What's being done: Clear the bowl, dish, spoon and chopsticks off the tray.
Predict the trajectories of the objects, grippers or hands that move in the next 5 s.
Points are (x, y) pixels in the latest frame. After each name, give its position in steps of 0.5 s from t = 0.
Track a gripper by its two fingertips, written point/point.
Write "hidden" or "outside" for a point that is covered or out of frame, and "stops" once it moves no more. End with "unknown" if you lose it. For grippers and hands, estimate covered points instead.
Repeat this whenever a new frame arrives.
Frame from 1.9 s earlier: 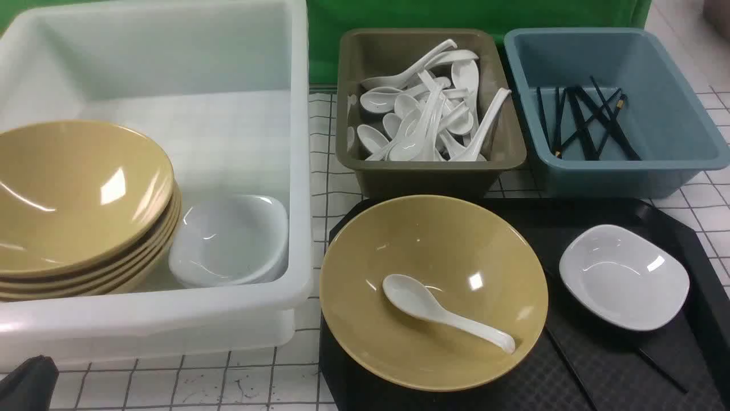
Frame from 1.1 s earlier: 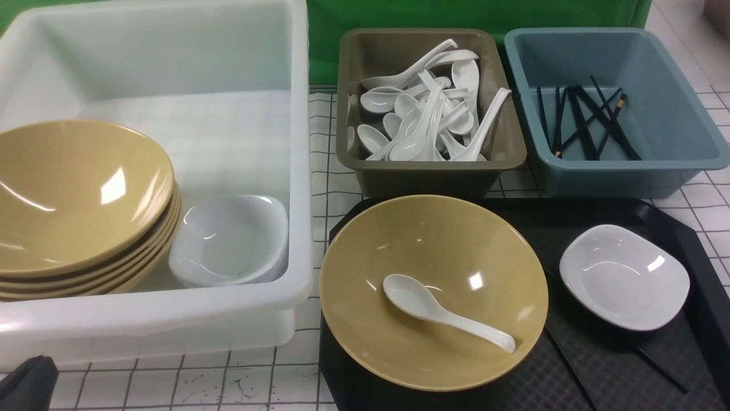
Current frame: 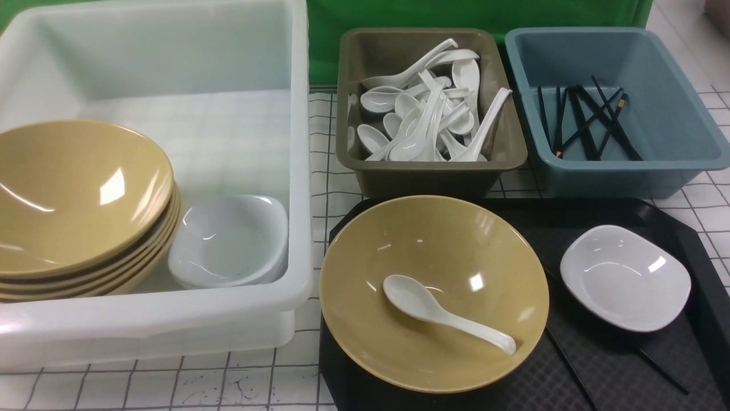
white soup spoon: (446, 313) (446, 313) (446, 313) (446, 314) (489, 228) (436, 160) (419, 147) stops
large tan bowl: (433, 292) (433, 292) (433, 292) (433, 292) (433, 292) (433, 292) (439, 295) (446, 299) (459, 280) (148, 110) (48, 169)
robot's left gripper: outside (47, 59)/(47, 59) (408, 252)/(416, 261) (446, 317)/(446, 356) (475, 280)/(476, 284) (446, 93)/(455, 100) (367, 182)/(402, 205) (379, 239)/(406, 256) (414, 202)/(415, 203) (41, 80)/(43, 80) outside
robot's right gripper: outside outside (674, 327)/(678, 325) (657, 336)/(660, 333) (657, 335)/(660, 332) (655, 323)/(658, 320) (654, 320)/(657, 317) (654, 319)/(657, 316) (654, 318)/(657, 316) (653, 315)/(657, 312) (651, 309)/(656, 306)

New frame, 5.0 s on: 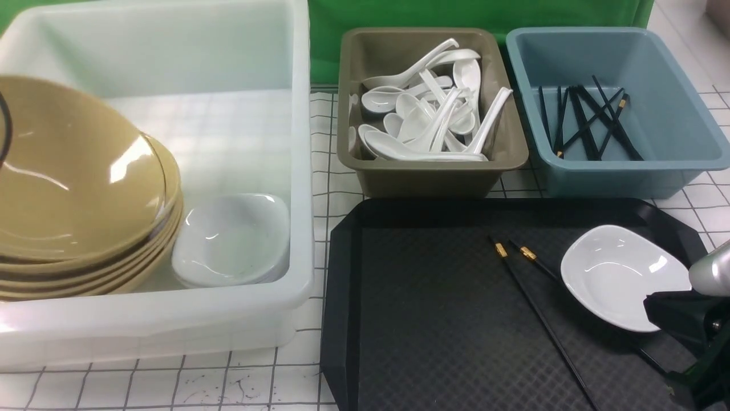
large tan bowl: (48, 169) (52, 176) (56, 183) stops
small white dish: (625, 277) (625, 277) (625, 277) (588, 241) (542, 196) (305, 177) (247, 208) (234, 232) stops
black gold-banded chopstick: (599, 316) (599, 316) (599, 316) (588, 321) (574, 327) (571, 328) (571, 328) (571, 328) (571, 328) (569, 326) (578, 266)
robot's left gripper: outside outside (78, 86)/(80, 86) (49, 265)/(49, 265) outside outside outside outside (9, 240)/(10, 240) (18, 230)/(18, 230) (19, 232)/(20, 232)
robot's right gripper: (651, 309)/(656, 306) (673, 297)/(684, 291) (666, 287)/(705, 284) (623, 267)/(654, 260) (606, 197)/(611, 196) (308, 150)/(314, 148) (284, 142)/(297, 140) (346, 155)/(379, 133) (577, 326)/(604, 314) (556, 322)/(574, 315) (573, 313)/(578, 311)

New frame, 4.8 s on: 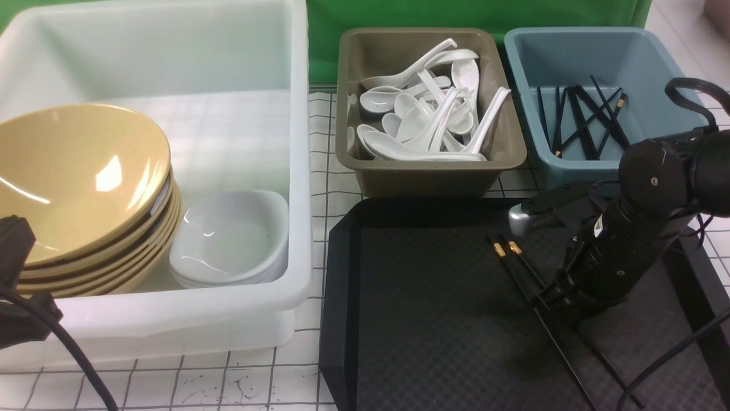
black gold-banded chopstick: (571, 324) (592, 150) (582, 84) (586, 118) (594, 125) stops
black gold-banded chopstick: (544, 324) (544, 324) (544, 324) (544, 324) (548, 319) (555, 306) (575, 238) (596, 170) (612, 120) stops
robot's right gripper: (566, 319)/(571, 316) (594, 169)/(600, 165) (580, 107)/(588, 105) (561, 158)/(590, 152) (520, 299)/(542, 286) (519, 257)/(524, 254) (587, 48)/(597, 47) (686, 51)/(703, 47) outside outside outside

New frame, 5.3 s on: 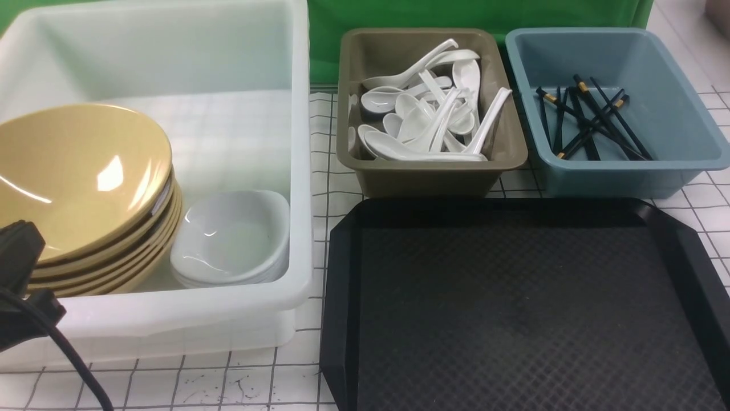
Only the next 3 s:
robot's left gripper: (28, 237)/(29, 237) (28, 237)/(29, 237) (20, 313)/(21, 313) (66, 373)/(67, 373) stops

